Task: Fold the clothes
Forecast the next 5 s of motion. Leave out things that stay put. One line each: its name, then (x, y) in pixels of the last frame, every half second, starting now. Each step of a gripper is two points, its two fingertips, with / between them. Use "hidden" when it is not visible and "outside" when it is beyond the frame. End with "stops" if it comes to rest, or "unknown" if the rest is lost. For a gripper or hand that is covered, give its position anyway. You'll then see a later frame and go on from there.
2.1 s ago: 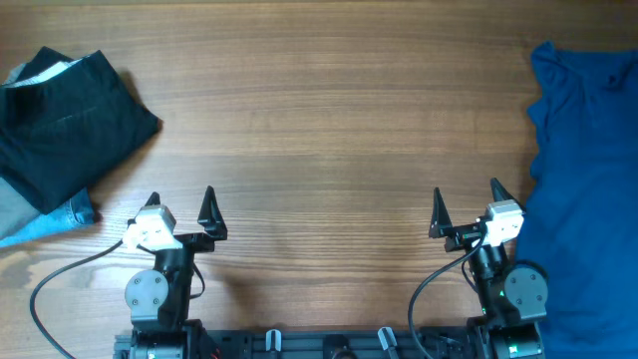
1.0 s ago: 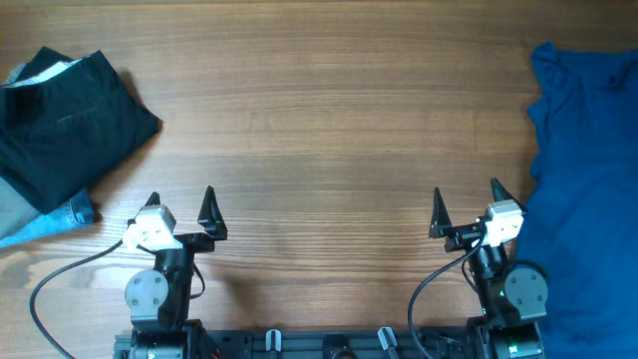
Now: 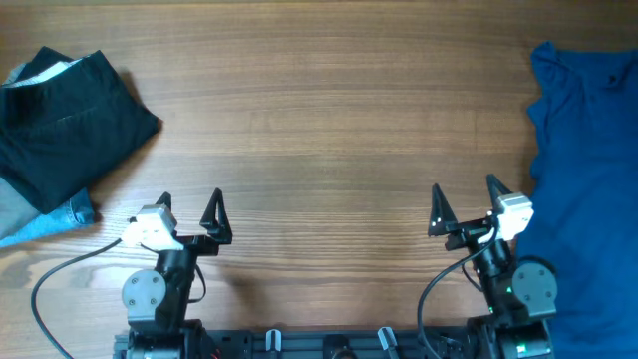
blue polo shirt: (585, 199) (585, 199) (585, 199) (585, 199) (585, 199) (585, 199) (584, 199) (583, 199) (546, 201) (495, 205) (468, 210)
robot's left gripper: (168, 193)/(215, 190) (162, 183)/(211, 176) (157, 168)/(207, 151) (157, 167)/(207, 151) (159, 174)/(208, 157) stops
robot's right gripper: (436, 187)/(487, 176) (429, 153)/(480, 147) (418, 135)/(468, 130) (488, 79)/(541, 90) (511, 101)/(552, 113) (515, 116)/(550, 126) (539, 124)/(540, 124) (583, 42)/(584, 43) (503, 24)/(506, 20) (351, 114)/(350, 111) (291, 175)/(284, 156)

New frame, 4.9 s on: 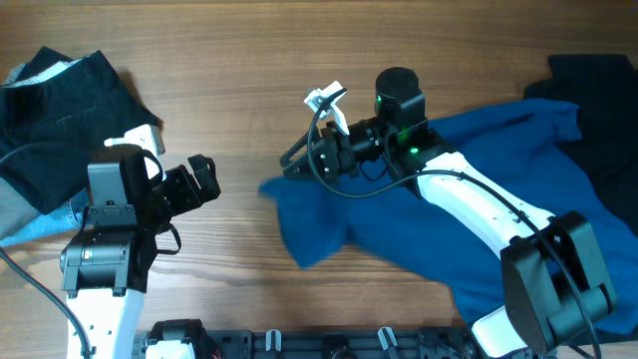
blue polo shirt: (469, 210) (467, 209) (467, 209) (465, 210) (464, 211) (459, 216) (439, 235) (439, 235) (439, 235) (412, 222) (292, 169)
robot's left gripper: (160, 180)/(209, 163) (161, 156)/(210, 141) (168, 150)/(215, 135) (196, 153)/(238, 138) (220, 164)/(261, 152) (214, 161)/(256, 148) (214, 150)/(257, 138) (258, 152)/(299, 148) (313, 177)/(350, 175) (299, 160)/(299, 160) (128, 101)/(143, 80)
robot's right gripper: (285, 176)/(281, 165) (347, 111)/(348, 108) (387, 111)/(415, 122) (432, 127)/(455, 127) (393, 169)/(418, 168) (342, 207)/(342, 207) (337, 245)/(346, 241) (334, 208)/(377, 191) (359, 189)/(404, 179) (390, 177)/(437, 179) (406, 164)/(454, 167)

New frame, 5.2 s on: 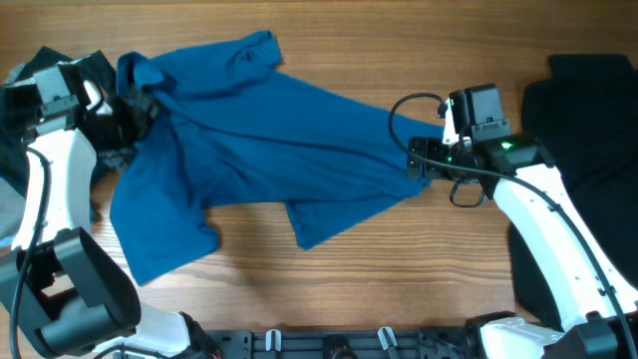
blue polo shirt: (244, 148) (244, 148) (245, 148) (268, 135) (319, 105) (336, 109) stops
robot's left gripper: (139, 147)/(164, 108) (172, 188)/(209, 156) (187, 194)/(227, 167) (186, 196)/(226, 169) (186, 193)/(226, 166) (186, 196)/(226, 169) (185, 201)/(226, 174) (188, 213)/(228, 187) stops
robot's right gripper: (409, 159)/(458, 162) (404, 163)/(444, 166) (416, 143)/(453, 153) (424, 115)/(425, 116) outside (465, 98)/(507, 117) (449, 151)/(490, 172) (432, 168)/(467, 190) (425, 170)/(454, 191) (523, 152)/(551, 177) (615, 166)/(636, 196)

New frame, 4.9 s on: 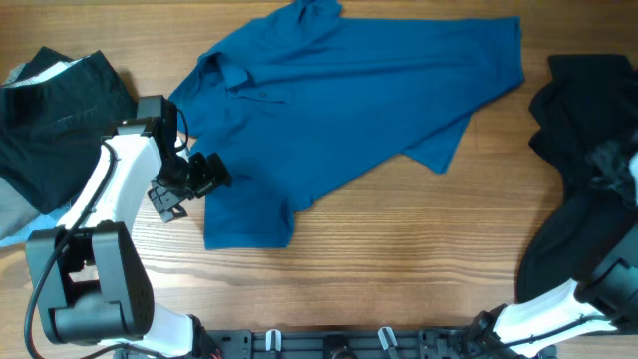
loose black garment: (588, 198) (588, 198) (589, 199) (591, 202) (593, 206) (595, 212) stops
robot's right gripper: (608, 166)/(631, 196) (561, 116)/(588, 137) (556, 131)/(593, 150) (575, 150)/(576, 150) outside (592, 103)/(613, 137) (462, 133)/(493, 158) (424, 151)/(452, 170) (433, 168)/(437, 171) (429, 169)/(444, 180) (420, 151)/(447, 181)

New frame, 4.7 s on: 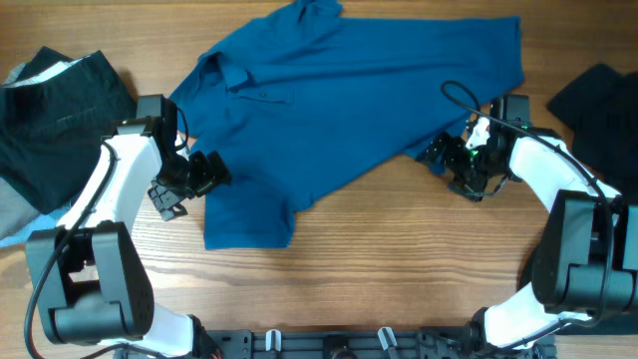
blue polo shirt: (337, 110) (337, 110) (337, 110) (341, 112) (347, 117) (353, 122) (354, 123) (353, 123) (350, 126) (348, 129) (349, 120)
robot's left gripper: (188, 211)/(228, 185) (188, 211)/(228, 185) (188, 211)/(228, 185) (188, 212)/(228, 186) (188, 215)/(228, 189) (187, 237)/(228, 212) (218, 238)/(239, 222) (242, 224)/(242, 224) (192, 210)/(192, 210) (172, 215)/(172, 215) (167, 192)/(167, 192)
robot's right gripper: (419, 161)/(449, 187) (418, 144)/(443, 175) (436, 165)/(436, 166) (467, 175)/(467, 175) (541, 184)/(541, 185) (555, 188)/(555, 188) (554, 189)/(555, 189) (554, 190)/(554, 190) (547, 199)/(547, 199) (567, 207)/(567, 208) (615, 159)/(615, 159)

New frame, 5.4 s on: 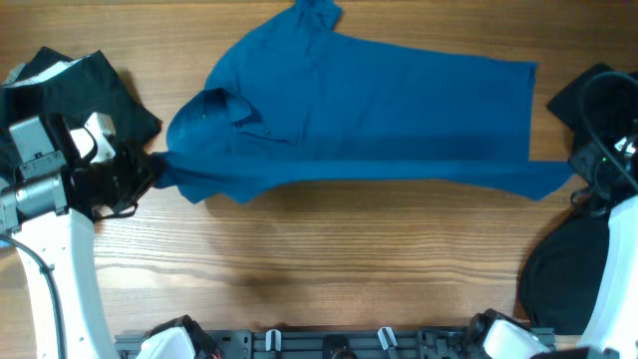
robot's left gripper: (163, 161)/(163, 161) (191, 123)/(193, 122) (195, 124)/(197, 122) (215, 144)/(239, 130) (223, 150)/(248, 137) (229, 152)/(240, 146) (232, 149)/(236, 146) (233, 147)/(233, 147) (208, 106)/(208, 106) (208, 98)/(208, 98) (199, 109)/(213, 99)
robot's right gripper: (594, 162)/(595, 163) (577, 147)/(577, 147) (565, 140)/(566, 140) (563, 140)/(564, 141) (563, 140)/(564, 141) (563, 141)/(563, 141) (563, 141)/(563, 142) (563, 141)/(563, 142) (565, 133)/(565, 133) (561, 128)/(561, 129) (543, 113)/(562, 127)

